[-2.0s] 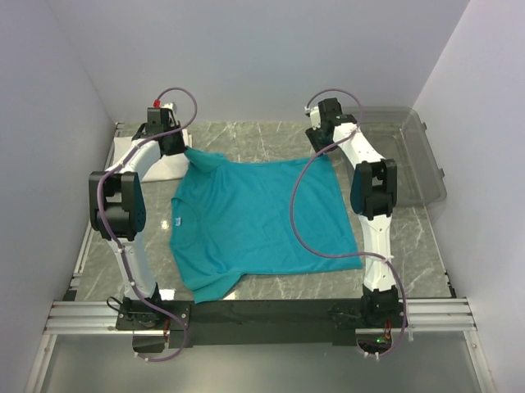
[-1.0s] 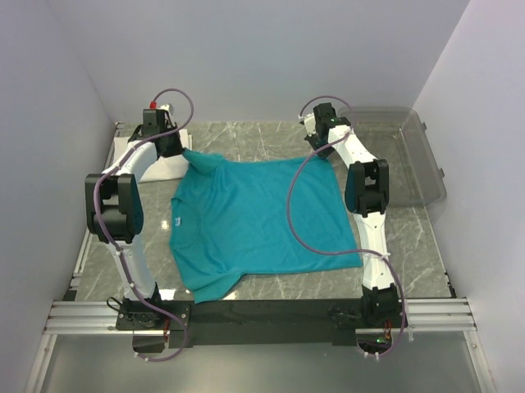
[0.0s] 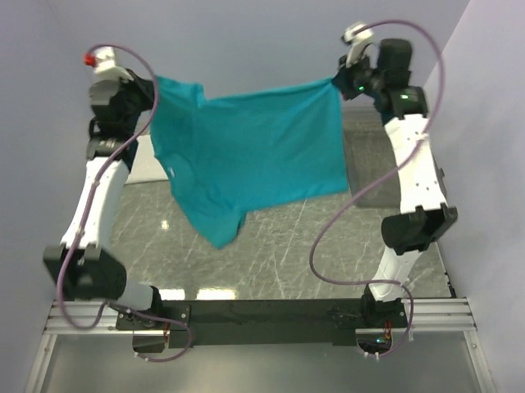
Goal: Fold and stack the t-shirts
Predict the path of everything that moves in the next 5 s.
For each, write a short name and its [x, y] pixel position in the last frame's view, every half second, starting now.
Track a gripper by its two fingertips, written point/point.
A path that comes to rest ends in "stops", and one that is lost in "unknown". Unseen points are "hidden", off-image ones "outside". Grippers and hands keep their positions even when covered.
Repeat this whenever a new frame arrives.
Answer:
teal t-shirt: [244, 151] [234, 70] [243, 158] [244, 222] [244, 227] [245, 225] [245, 225] [245, 227] [246, 230] [247, 234] [247, 236]
robot's left gripper: [152, 82]/[152, 82] [34, 17]/[34, 17] [57, 48]/[57, 48] [174, 159]/[174, 159] [179, 141]/[179, 141] [180, 145]/[180, 145] [177, 145]/[177, 145] [178, 159]/[178, 159] [177, 166]/[177, 166] [179, 180]/[179, 180] [180, 185]/[180, 185]
robot's right gripper: [332, 80]/[332, 80] [427, 12]/[427, 12] [415, 52]/[415, 52] [321, 170]/[321, 170] [313, 149]/[313, 149] [320, 147]/[320, 147] [315, 154]/[315, 154] [321, 154]/[321, 154] [323, 162]/[323, 162] [323, 166]/[323, 166] [325, 173]/[325, 173]

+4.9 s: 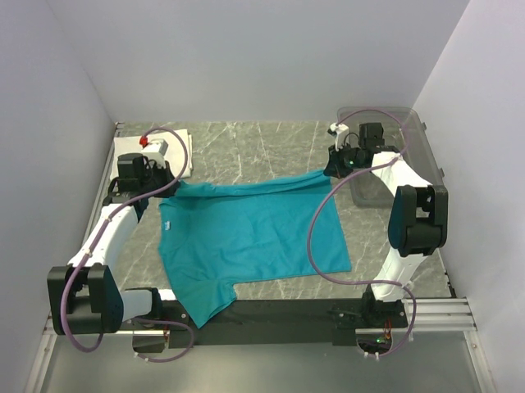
robot's left gripper: [180, 184]/[180, 184] [181, 187]/[181, 187] [183, 196]/[183, 196] [190, 203]/[190, 203] [190, 203]/[192, 204] [179, 196]/[197, 201] [201, 206]/[213, 209] [210, 210]/[214, 211] [217, 222]/[225, 225] [208, 201]/[218, 204] [220, 216]/[227, 218]
robot's right gripper: [325, 172]/[325, 172] [326, 174]/[326, 174] [327, 175]/[328, 175] [325, 181]/[331, 175] [316, 188]/[322, 182] [313, 188]/[319, 183] [310, 196]/[315, 192] stops

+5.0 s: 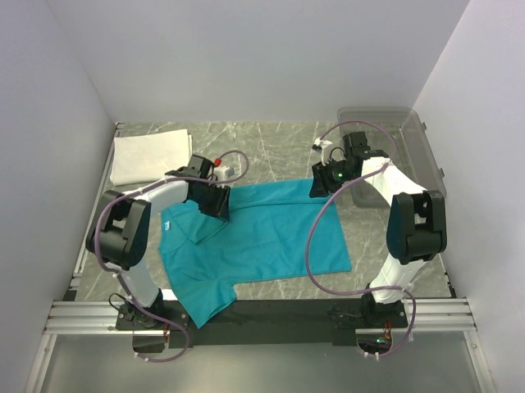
teal t-shirt: [247, 238] [249, 239] [249, 239] [249, 239] [249, 239] [249, 239] [249, 239] [249, 239] [249, 239] [250, 238] [248, 227]
robot's left gripper: [222, 218]/[230, 219] [225, 217]/[235, 219] [184, 213]/[202, 203] [172, 262]/[188, 244] [167, 193]/[175, 188] [161, 192]/[170, 187] [166, 199]/[174, 194] [173, 196]/[173, 196] [172, 195]/[172, 195] [172, 195]/[172, 195] [165, 190]/[165, 190]
robot's right gripper: [309, 195]/[315, 191] [310, 200]/[315, 195] [323, 243]/[321, 231] [324, 249]/[324, 237] [303, 193]/[309, 187] [306, 187]/[312, 182] [309, 183]/[315, 179] [313, 173]/[320, 168] [321, 175]/[328, 169] [325, 182]/[329, 177] [322, 162]/[322, 162]

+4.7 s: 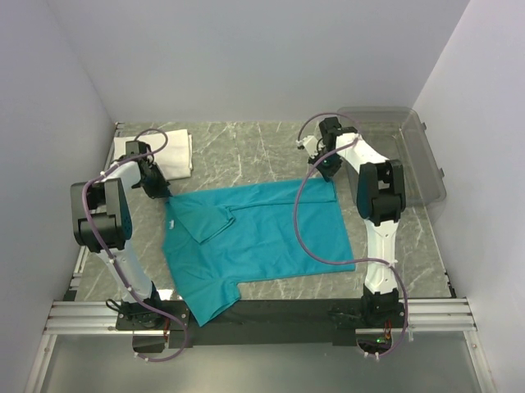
teal t-shirt: [250, 237] [247, 218] [245, 210] stops
robot's left gripper: [171, 195]/[171, 195] [163, 175]/[163, 175] [148, 170]/[161, 161] [177, 229]/[186, 221] [190, 268]/[199, 258] [198, 287]/[209, 277] [207, 293]/[216, 286] [208, 292]/[208, 292] [211, 280]/[211, 280] [211, 279]/[211, 279] [207, 262]/[207, 262]
robot's right gripper: [327, 179]/[327, 179] [319, 150]/[319, 150] [311, 158]/[321, 149] [316, 221]/[315, 208] [319, 230]/[319, 218] [321, 236]/[321, 224] [321, 236]/[321, 225] [321, 236]/[321, 225] [337, 233]/[336, 221] [339, 235]/[338, 226] [335, 222]/[335, 222]

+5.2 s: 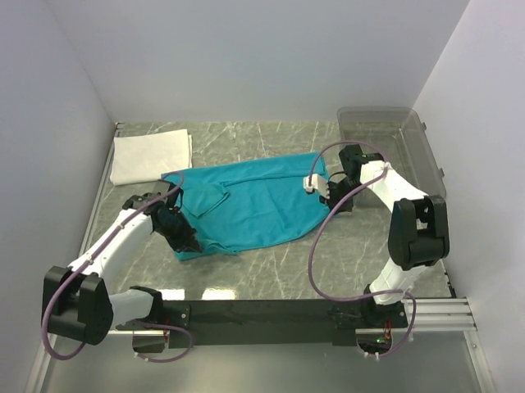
teal t-shirt: [244, 206] [245, 198] [245, 190] [244, 187] stops
robot's left gripper: [202, 250]/[202, 250] [188, 211]/[188, 211] [189, 168]/[189, 168] [190, 166]/[190, 166] [192, 166]/[192, 166] [193, 166]/[193, 166] [191, 153]/[193, 151] [171, 168]/[182, 160] [167, 207]/[177, 201] [165, 205]/[174, 200] [168, 212]/[172, 210]
robot's right gripper: [331, 213]/[331, 213] [326, 194]/[326, 194] [323, 184]/[323, 184] [322, 182]/[322, 182] [322, 179]/[322, 179] [322, 178]/[322, 178] [322, 169]/[327, 164] [312, 187]/[316, 179] [315, 192]/[320, 185] [320, 187]/[328, 182] [326, 188]/[335, 184]

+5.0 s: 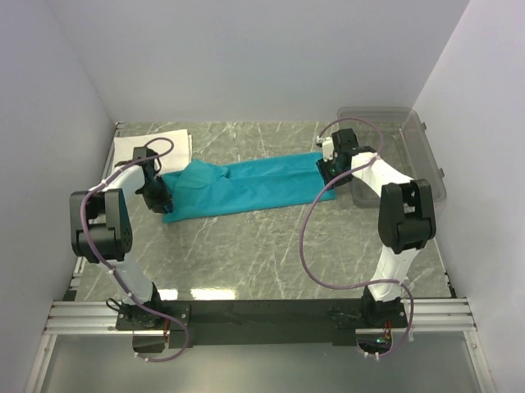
teal t-shirt: [244, 186] [244, 186] [244, 186] [246, 190] [247, 195] [248, 197] [249, 200] [249, 204] stops
robot's left gripper: [168, 213]/[172, 211] [171, 211]/[172, 211] [171, 211]/[171, 211] [168, 208]/[168, 208] [167, 227]/[167, 227] [168, 231]/[168, 231] [176, 245]/[176, 245] [170, 245]/[170, 245] [172, 252]/[173, 252] [158, 235]/[168, 225] [163, 210]/[168, 204]
robot's right gripper: [326, 189]/[336, 185] [327, 186]/[337, 183] [330, 190]/[332, 189] [335, 190]/[335, 190] [337, 201]/[337, 201] [338, 202]/[338, 202] [338, 205]/[338, 205] [341, 204]/[341, 204] [341, 204]/[341, 204] [331, 205]/[342, 197] [320, 205]/[329, 197]

